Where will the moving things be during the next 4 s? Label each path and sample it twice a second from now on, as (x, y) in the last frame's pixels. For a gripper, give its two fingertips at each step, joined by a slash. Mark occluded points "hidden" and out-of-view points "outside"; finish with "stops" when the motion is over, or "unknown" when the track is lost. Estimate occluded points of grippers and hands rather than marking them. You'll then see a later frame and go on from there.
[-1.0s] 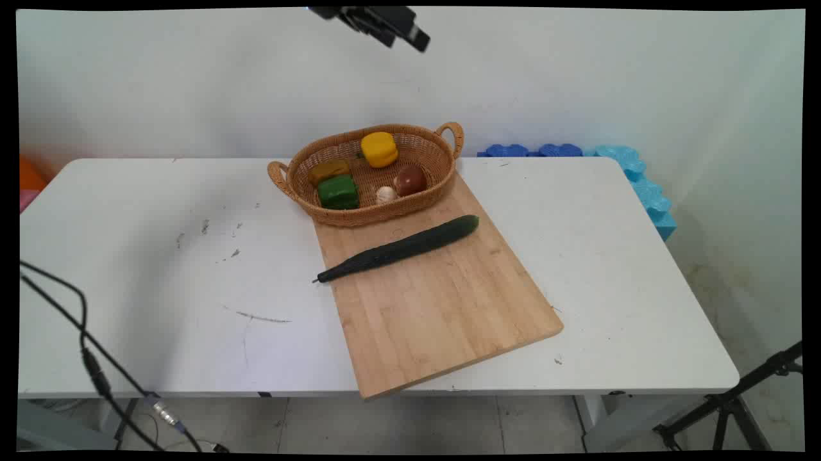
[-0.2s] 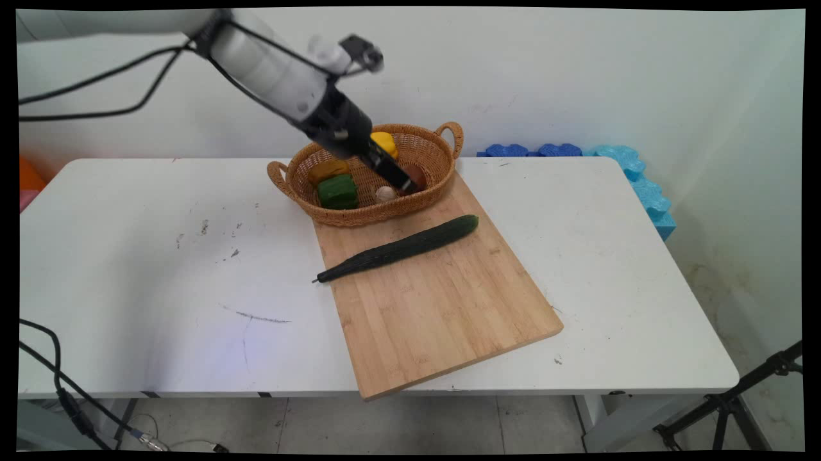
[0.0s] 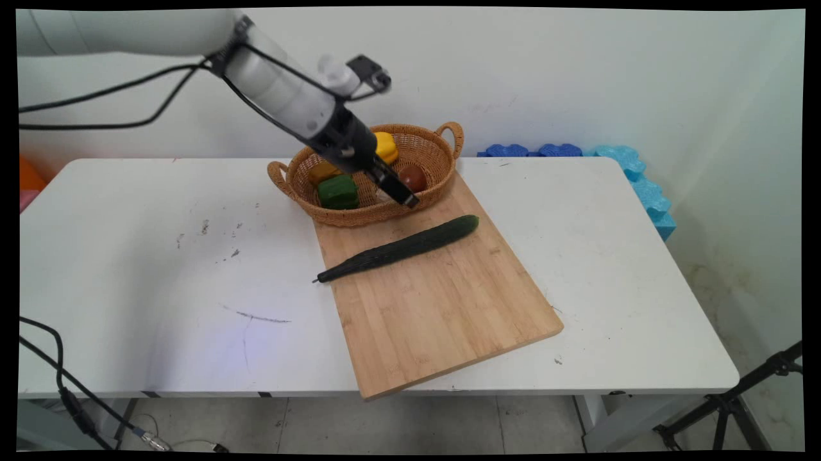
dark green cucumber: (399, 250) (399, 250) (399, 250) (399, 250) (399, 250) (398, 236) (398, 221) (370, 169) (340, 154)
robot gripper: (414, 204)/(403, 200) (420, 232)/(409, 226) (416, 247)/(405, 238) (416, 259)/(404, 253) (407, 261)/(400, 248) (403, 245)/(396, 233) (399, 227)/(392, 216) (378, 169)/(370, 160) (354, 152)/(346, 143)

